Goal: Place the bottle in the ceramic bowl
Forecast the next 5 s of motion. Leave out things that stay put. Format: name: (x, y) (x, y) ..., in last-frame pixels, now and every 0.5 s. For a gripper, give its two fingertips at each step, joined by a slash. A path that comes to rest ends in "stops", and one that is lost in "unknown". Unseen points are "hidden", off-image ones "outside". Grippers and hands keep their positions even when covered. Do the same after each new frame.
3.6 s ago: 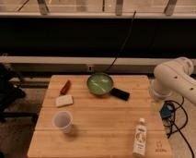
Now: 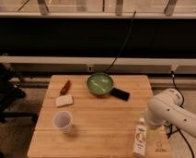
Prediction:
white labeled plastic bottle: (140, 139) (140, 139) (140, 139) (140, 139) (140, 139) (140, 139) (140, 139) (140, 139) (139, 137) (138, 132) (137, 126)
robot's right gripper: (151, 139)/(140, 116) (152, 141)/(140, 118) (150, 142)/(137, 119) (151, 143)/(135, 121) (151, 143)/(133, 123) (153, 143)/(132, 126) (153, 145)/(131, 129) (153, 146)/(131, 131) (153, 146)/(131, 132) (146, 143)/(136, 137) (142, 139)/(140, 139)

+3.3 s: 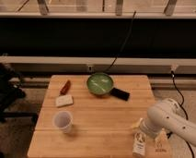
white labeled plastic bottle: (140, 139) (140, 139) (139, 134) (137, 128) (136, 123) (135, 118) (134, 112) (132, 109) (131, 106) (129, 103) (127, 100)
robot's right gripper: (153, 145)/(131, 131) (153, 146)/(131, 132) (149, 144)/(134, 135) (142, 142)/(139, 140) (141, 133)/(139, 132) (138, 121)/(137, 120) (135, 114)/(134, 113) (135, 110)/(134, 109) (134, 105)/(133, 104) (133, 101)/(132, 100) (130, 95)/(129, 94)

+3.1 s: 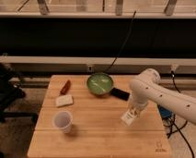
white labeled plastic bottle: (134, 111) (132, 108) (130, 105) (128, 102) (127, 99) (125, 97) (123, 94) (122, 91) (120, 88) (118, 85) (117, 82)
robot's right gripper: (134, 113)/(133, 112) (134, 108)/(132, 108) (133, 104)/(132, 103) (132, 100)/(131, 99) (130, 95)/(129, 94) (128, 91)/(127, 90) (126, 87)/(125, 87) (124, 85)/(123, 85) (122, 84)/(121, 83) (120, 84)/(119, 83) (118, 83)/(117, 82)

